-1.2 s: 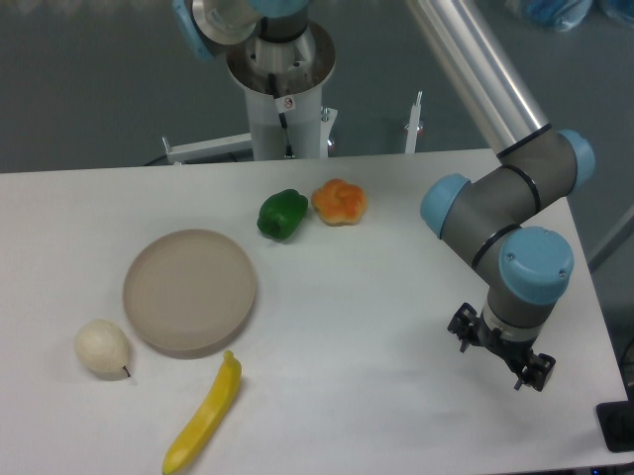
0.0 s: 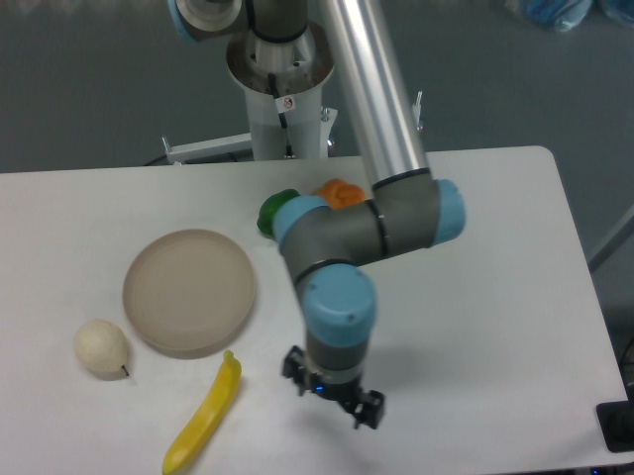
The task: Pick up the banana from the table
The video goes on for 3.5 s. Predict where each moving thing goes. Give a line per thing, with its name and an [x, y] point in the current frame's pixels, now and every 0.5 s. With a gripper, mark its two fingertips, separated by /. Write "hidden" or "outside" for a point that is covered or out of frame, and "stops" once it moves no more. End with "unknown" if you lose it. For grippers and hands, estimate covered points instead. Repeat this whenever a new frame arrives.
yellow banana: [206, 415] [206, 415] [206, 417] [206, 419] [245, 417] [321, 407] [430, 371] [466, 362]
gripper: [361, 421]/[310, 391] [262, 410]/[209, 392] [249, 396]/[200, 377] [240, 395]/[210, 384] [235, 393]/[230, 391] [345, 381]/[339, 379] [456, 346]/[453, 344] [485, 345]/[483, 343]

